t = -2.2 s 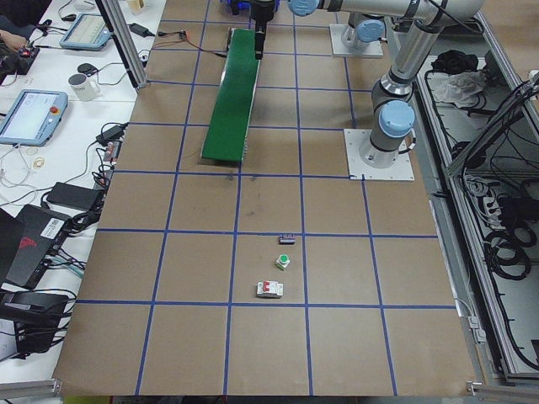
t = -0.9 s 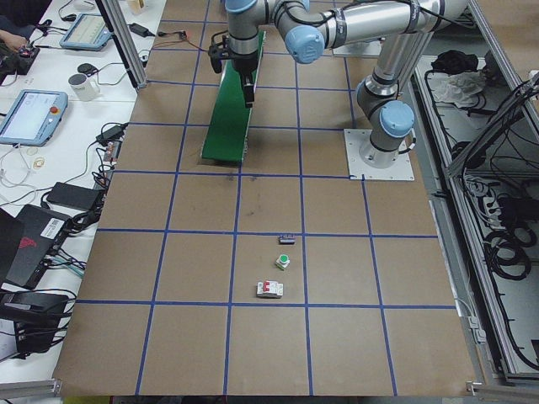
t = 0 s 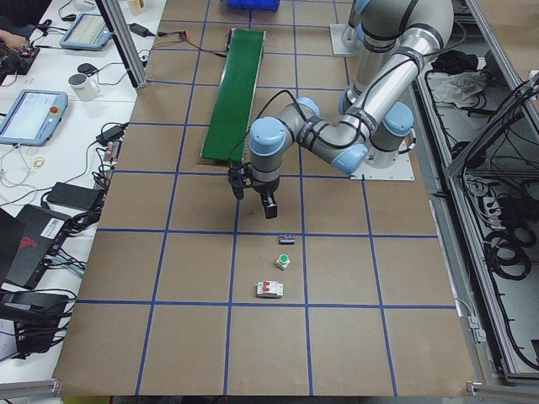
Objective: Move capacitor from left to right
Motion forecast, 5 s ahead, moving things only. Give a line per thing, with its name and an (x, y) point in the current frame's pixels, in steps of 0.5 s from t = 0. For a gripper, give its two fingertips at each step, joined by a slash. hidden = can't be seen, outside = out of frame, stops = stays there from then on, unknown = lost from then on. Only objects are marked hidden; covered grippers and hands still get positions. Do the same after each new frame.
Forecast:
small dark cylindrical capacitor: (287, 239) (287, 239) (287, 239) (287, 239) (287, 239) (287, 239) (273, 221) (228, 170) (221, 137) stops
robot's left gripper: (268, 215)/(260, 191) (280, 235)/(274, 212) (288, 243)/(283, 220) (289, 244)/(284, 222) (289, 244)/(285, 224) (288, 240)/(286, 230) (278, 234)/(277, 226) (225, 177)/(227, 171) (222, 136)/(224, 131) (224, 139)/(226, 134) (222, 141)/(224, 135)

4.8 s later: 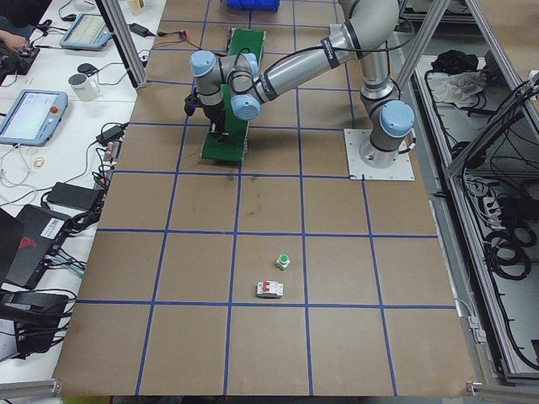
small dark cylindrical capacitor: (221, 136) (221, 136) (223, 131) (225, 122) (227, 113) (228, 107) (229, 103) (230, 96) (232, 89) (234, 82) (236, 74)
robot's left gripper: (222, 141)/(224, 135) (221, 141)/(223, 131) (227, 124)/(231, 108) (244, 89)/(248, 73) (259, 64)/(262, 48) (262, 54)/(266, 38) (262, 54)/(265, 38) (260, 55)/(263, 38) stops
robot's right gripper: outside outside outside (256, 9)/outside (245, 22)/(244, 15) (244, 31)/(243, 25) (245, 34)/(244, 28) (245, 37)/(244, 31) stops

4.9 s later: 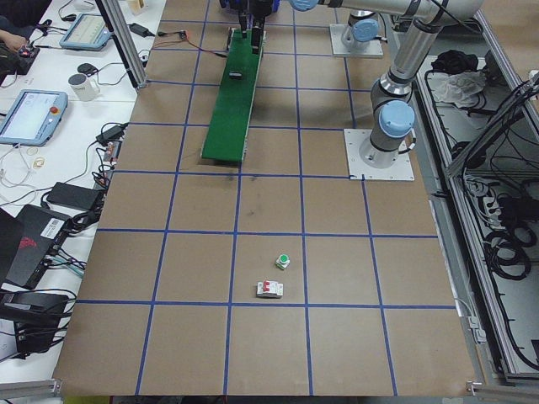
small dark cylindrical capacitor: (236, 75) (237, 69) (238, 63) (240, 57) (241, 52) (242, 47) (242, 42) (239, 26) hidden hidden hidden
robot's right gripper: (245, 39)/(244, 33) (245, 40)/(245, 33) (245, 41)/(245, 34) (245, 41)/(246, 35) (244, 43)/(246, 37) (244, 44)/(246, 39) (245, 46)/(247, 41) (244, 38)/(244, 34) outside outside outside

